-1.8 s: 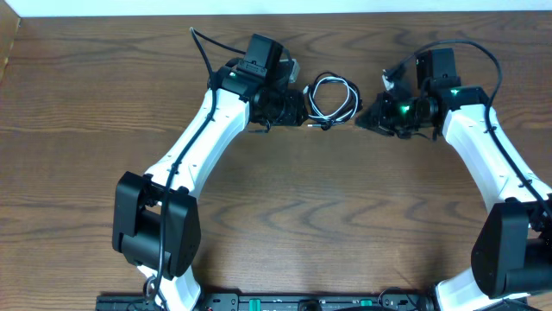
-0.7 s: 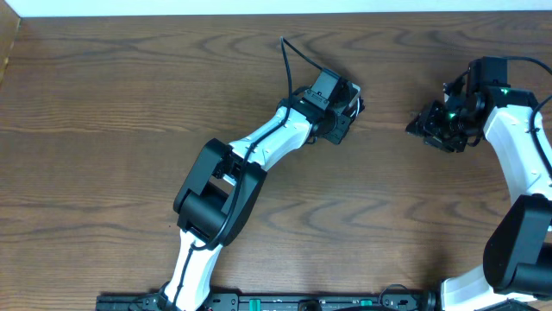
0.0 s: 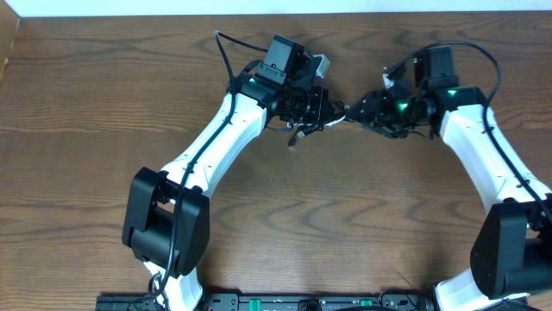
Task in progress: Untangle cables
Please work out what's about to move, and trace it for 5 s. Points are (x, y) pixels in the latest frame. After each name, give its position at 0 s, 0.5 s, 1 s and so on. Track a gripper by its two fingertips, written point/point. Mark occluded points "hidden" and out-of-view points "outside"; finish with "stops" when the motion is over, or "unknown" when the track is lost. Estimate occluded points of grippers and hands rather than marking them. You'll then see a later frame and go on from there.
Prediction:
white cable: (317, 117) (317, 120) (319, 124) (326, 130) (340, 143) (353, 156) (358, 161) (357, 162) (361, 173) (355, 170) (312, 149)
black cable: (314, 118) (315, 120) (318, 124) (328, 133) (337, 145) (346, 157) (351, 163) (352, 164) (356, 170) (354, 167) (319, 133)
robot's left gripper: (333, 112)/(334, 112) (336, 114)/(337, 114) (334, 111)/(335, 111) (287, 98)/(288, 98) (275, 127)/(276, 127) (264, 136)/(274, 137) (311, 169)/(326, 174) (315, 167)/(338, 169) (324, 186)/(335, 187) (328, 166)/(330, 166) (339, 119)/(340, 119)
robot's right gripper: (346, 114)/(361, 123) (342, 103)/(356, 115) (332, 123)/(338, 129) (372, 152)/(372, 152) (412, 170)/(412, 170) (381, 146)/(408, 154) (399, 116)/(434, 129) (401, 120)/(437, 133) (402, 121)/(437, 134) (402, 123)/(437, 137) (366, 126)/(396, 131)

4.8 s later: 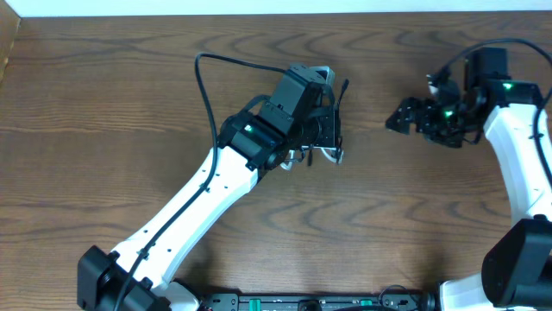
white cable: (314, 150) (308, 147) (302, 142) (299, 141) (308, 154) (303, 163) (299, 169) (299, 169) (299, 169) (317, 143) (314, 119)
black cable: (321, 136) (317, 128) (310, 122) (306, 130) (315, 149) (307, 161) (302, 168) (302, 168) (303, 168) (316, 146) (310, 127)
robot's left gripper: (338, 123)/(340, 123) (318, 103)/(320, 103) (320, 103)/(321, 103) (308, 102)/(309, 101) (281, 120)/(285, 119) (284, 142)/(296, 143) (313, 160)/(324, 163) (311, 163)/(323, 166) (320, 167)/(332, 171) (330, 148)/(332, 148) (304, 103)/(305, 103)
robot's right gripper: (386, 124)/(421, 134) (346, 133)/(368, 127) (324, 133)/(336, 118) (332, 116)/(332, 116) (384, 143)/(384, 143) (372, 138)/(387, 142) (382, 135)/(398, 140) (381, 136)/(397, 140) (381, 139)/(397, 143) (356, 132)/(366, 133) (335, 115)/(337, 107)

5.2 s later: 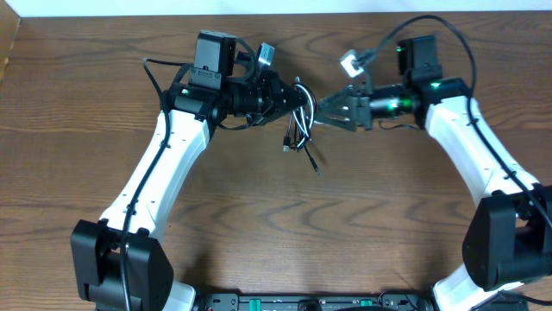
white cable: (304, 114) (324, 117) (347, 125) (367, 140) (353, 128) (356, 127) (360, 127) (361, 128) (359, 131) (346, 121) (333, 120)
black cable: (301, 124) (324, 121) (347, 122) (361, 129) (351, 122) (355, 121) (358, 120) (358, 121) (358, 124) (346, 119) (325, 118)
robot's left gripper: (305, 101)/(305, 100) (309, 100)/(310, 99) (253, 76)/(253, 75) (260, 91)/(261, 90) (304, 108)/(319, 107) (333, 126)/(348, 126) (355, 124)/(368, 127) (350, 121)/(361, 124) (340, 128)/(341, 128) (270, 85)/(271, 85) (245, 92)/(246, 92)
robot's right gripper: (316, 116)/(319, 108) (330, 114)/(330, 114) (410, 129)/(410, 129) (355, 114)/(355, 114) (347, 105)/(347, 105) (357, 100)/(357, 100) (357, 100)/(357, 100) (358, 101)/(358, 101) (384, 121)/(384, 121) (436, 134)/(436, 134) (438, 144)/(438, 144)

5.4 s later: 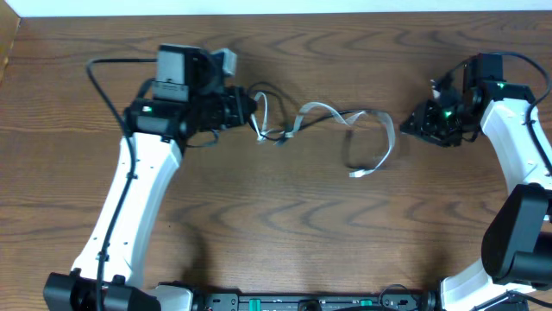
white cable: (325, 129) (325, 124) (325, 120) (325, 124) (325, 129) (324, 132) (324, 130) (352, 125) (383, 121) (348, 135) (317, 146)
black cable: (309, 122) (317, 123) (326, 124) (317, 124) (308, 123) (301, 123) (300, 122) (297, 131) (293, 142) (290, 152) (283, 159)
robot's left gripper: (257, 106)/(258, 106) (294, 93)/(295, 93) (315, 82)/(315, 81) (311, 68)/(311, 68) (263, 46)/(263, 45) (263, 45)/(263, 45) (260, 39)/(260, 39) (225, 64)/(226, 63) (193, 103)/(194, 102) (196, 117)/(198, 116) (214, 108)/(234, 105)
robot's right gripper: (399, 127)/(414, 133) (360, 114)/(374, 113) (323, 111)/(342, 100) (354, 119)/(354, 119) (386, 149)/(386, 149) (332, 116)/(349, 108) (294, 106)/(295, 106) (426, 119)/(426, 119) (490, 37)/(490, 37) (529, 3)/(529, 3) (429, 47)/(458, 49)

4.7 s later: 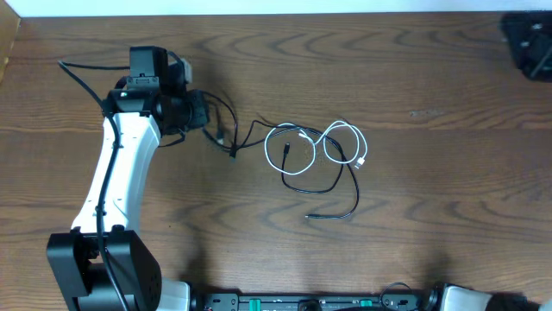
white cable: (317, 146) (317, 146) (317, 146) (316, 146) (314, 138) (303, 112) (278, 127) (295, 126) (311, 125) (310, 135) (304, 142)
black cable: (289, 156) (279, 162) (277, 155) (275, 151) (275, 152) stops
robot's left gripper: (204, 114)/(206, 114) (222, 114)/(246, 111) (296, 115)/(320, 124) (320, 121)/(337, 129) (323, 129)/(324, 129) (312, 57)/(313, 58) (299, 72)/(300, 73) (322, 91)/(324, 92) (326, 95)/(327, 96) (332, 107)/(333, 108) (318, 111)/(319, 111)
robot's right gripper: (497, 21)/(512, 24) (404, 62)/(431, 63) (393, 75)/(419, 80) (399, 83)/(426, 87) (400, 82)/(428, 86) (385, 79)/(415, 81) (362, 74)/(373, 63) (337, 101)/(337, 79) (342, 73)/(342, 73) (342, 89)/(343, 71) (322, 115)/(319, 97)

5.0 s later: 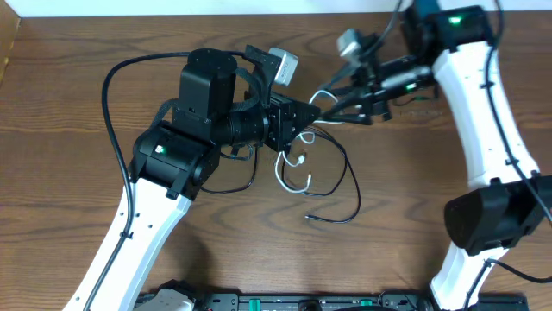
white cable: (304, 142) (312, 138) (348, 48) (415, 55) (482, 63) (525, 68) (531, 70) (536, 72) stops
black cable: (276, 156) (276, 156) (276, 156) (276, 156) (276, 156) (276, 156) (276, 156) (276, 156) (276, 156) (271, 152) (266, 146)
robot's left gripper: (318, 111)/(319, 111) (320, 111)/(324, 114) (315, 106)/(330, 115) (314, 105)/(329, 113) (311, 102)/(326, 110) (310, 101)/(326, 110) (309, 103)/(325, 111) (259, 130)/(278, 129) (248, 151)/(264, 152) (258, 160)/(259, 160) (253, 91)/(255, 91)
robot's right gripper: (322, 115)/(319, 97) (315, 80)/(315, 80) outside outside outside outside (529, 56)/outside (410, 63)/(442, 74) (379, 73)/(410, 77) (378, 74)/(410, 77) (371, 79)/(401, 81)

